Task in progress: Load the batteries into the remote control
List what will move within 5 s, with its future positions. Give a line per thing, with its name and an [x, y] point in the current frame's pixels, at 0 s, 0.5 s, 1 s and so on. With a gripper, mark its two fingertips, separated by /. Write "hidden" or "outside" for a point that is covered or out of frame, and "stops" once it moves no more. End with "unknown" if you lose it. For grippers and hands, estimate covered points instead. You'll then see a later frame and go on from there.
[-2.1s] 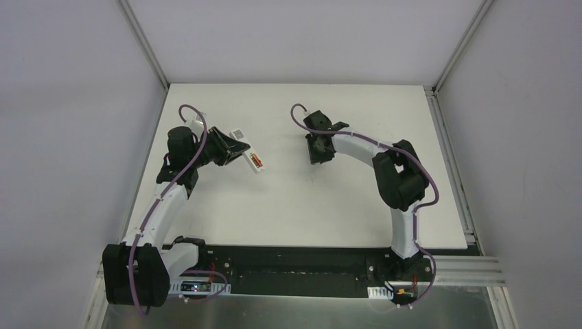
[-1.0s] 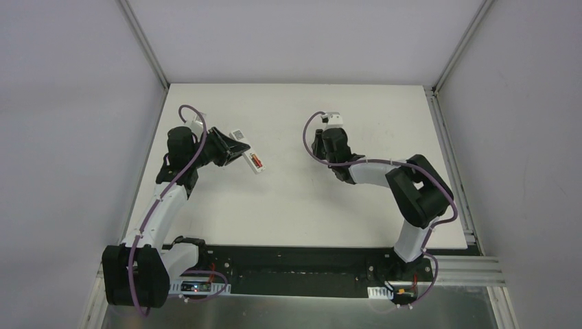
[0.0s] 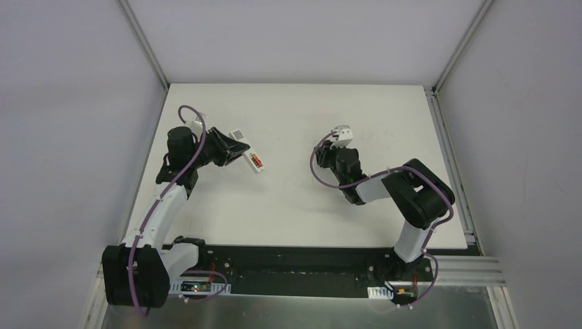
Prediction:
white remote control: [247, 151] [247, 151] [247, 151] [250, 152] [252, 155] [252, 158] [251, 160] [251, 160] [262, 157] [299, 161] [323, 170]
white battery cover: hidden hidden [297, 175] [294, 185] [290, 193] [286, 195] stops
robot's left gripper: [247, 147]/[249, 145] [247, 148]/[248, 146] [247, 147]/[248, 145] [248, 149]/[250, 147] [250, 150]/[252, 148] [250, 155]/[252, 153] [249, 156]/[251, 154] [252, 157]/[254, 156] [249, 159]/[256, 153] [234, 171]/[251, 158] [232, 172]/[250, 160]
robot's right gripper: [316, 147]/[321, 146] [312, 149]/[317, 148] [299, 161]/[302, 160] [292, 171]/[294, 173] [291, 178]/[292, 182] [291, 177]/[295, 181] [278, 176]/[291, 175] [251, 175]/[268, 168] [254, 173]/[262, 170] [311, 174]/[319, 173] [322, 182]/[332, 179]

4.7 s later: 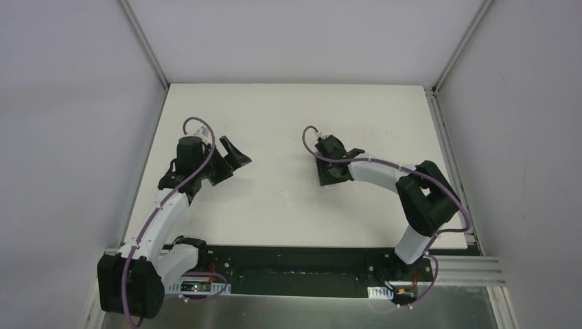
white battery cover: [286, 195] [286, 195] [286, 195] [286, 195] [286, 195] [286, 195] [288, 190] [288, 168] [284, 160] [281, 157] [280, 152]
robot's left gripper: [233, 172]/[250, 159] [231, 171]/[249, 159] [221, 166]/[238, 154] [216, 173]/[233, 160] [216, 174]/[233, 161] [217, 174]/[234, 161] [225, 180]/[241, 168] [256, 188]/[273, 183] [271, 166]/[285, 163] [280, 164]/[281, 164] [281, 159]/[281, 159]
robot's right gripper: [323, 182]/[332, 180] [318, 183]/[333, 179] [283, 173]/[299, 168] [278, 189]/[290, 186] [280, 192]/[290, 189] [281, 191]/[288, 189] [284, 185]/[289, 184] [288, 153]/[294, 154] [282, 150]/[287, 152] [281, 146]/[286, 148] [283, 128]/[300, 141]

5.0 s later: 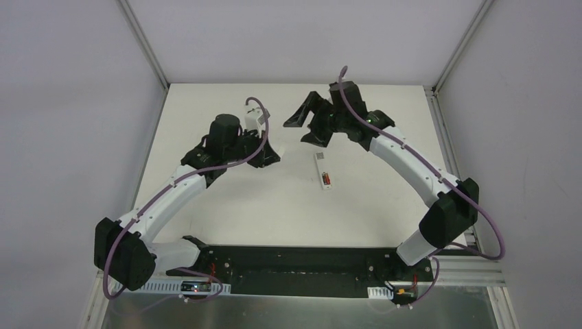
white remote control: [323, 170] [323, 170] [323, 170] [323, 170] [323, 170] [323, 170] [323, 170] [312, 172] [303, 178] stops
white battery cover: [280, 152] hidden hidden [285, 133] [284, 133] [309, 135] [344, 161] [321, 166] [306, 170] [317, 162] [319, 168]
robot's left gripper: [280, 157]/[280, 157] [276, 145]/[276, 145] [277, 139]/[277, 139] [277, 140]/[277, 140] [276, 137]/[276, 138] [259, 131]/[280, 152] [269, 172]/[287, 176] [272, 177]/[288, 178] [268, 183]/[282, 183] stops
robot's right gripper: [285, 125]/[301, 138] [286, 127]/[293, 141] [286, 134]/[289, 142] [286, 129]/[288, 137] [286, 133]/[286, 133] [318, 132]/[318, 132] [346, 160]/[346, 160] [324, 163]/[324, 163] [302, 167]/[302, 167] [323, 156]/[323, 156] [321, 163]/[321, 163]

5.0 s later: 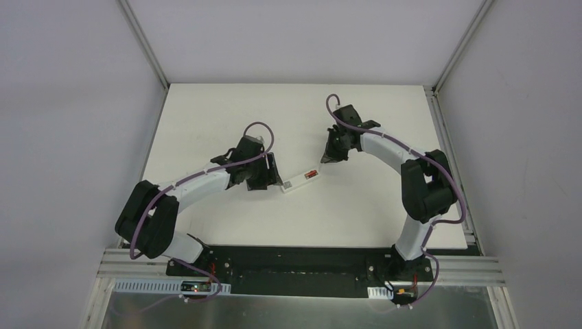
white battery cover: [320, 167] [312, 177] [307, 172] [297, 180] [298, 181] [299, 182] [300, 183] stops
robot's right gripper: [323, 161]/[323, 161] [314, 173]/[314, 173] [311, 167]/[311, 167] [302, 174]/[302, 174] [305, 174]/[305, 174] [303, 175]/[303, 175] [304, 178]/[304, 178] [306, 179]/[307, 180] [309, 182]/[310, 183] stops

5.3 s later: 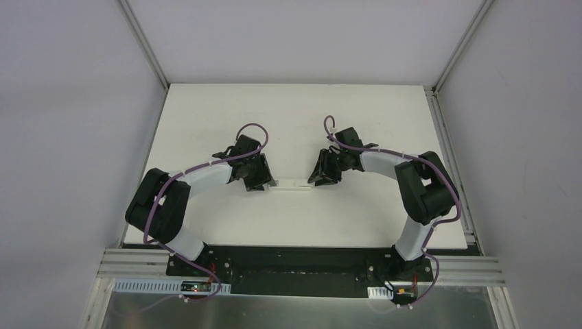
robot's left gripper: [265, 187]/[275, 183] [265, 187]/[275, 183] [265, 188]/[275, 183] [267, 187]/[276, 183] [271, 186]/[276, 184] [271, 187]/[276, 185] [272, 186]/[276, 184] [271, 186]/[275, 184] [271, 187]/[275, 185] [272, 195]/[275, 193] [273, 196]/[275, 195]
robot's right gripper: [309, 181]/[315, 183] [306, 183]/[313, 186] [307, 183]/[312, 185] [306, 184]/[311, 185] [304, 185]/[310, 186] [302, 185]/[310, 186] [300, 186]/[311, 187] [298, 184]/[312, 187] [299, 183]/[310, 184] [292, 170]/[301, 172] [289, 167]/[298, 168]

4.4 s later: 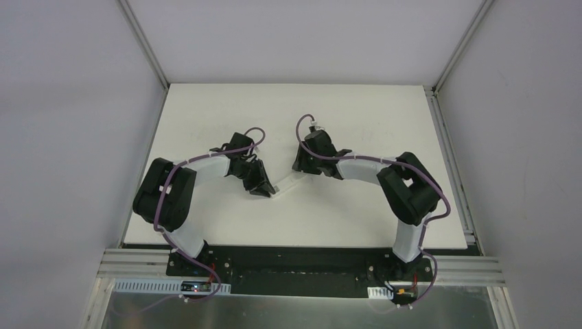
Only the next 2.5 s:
robot's left gripper: [272, 193]/[275, 191] [273, 196]/[275, 195] [266, 193]/[271, 190] [251, 180]/[266, 171] [213, 154]/[238, 145] [160, 160]/[192, 152]
robot's right gripper: [294, 172]/[304, 174] [289, 167]/[298, 168] [290, 166]/[299, 168] [299, 170]/[314, 176] [359, 129]/[382, 144] [433, 115]/[455, 140]

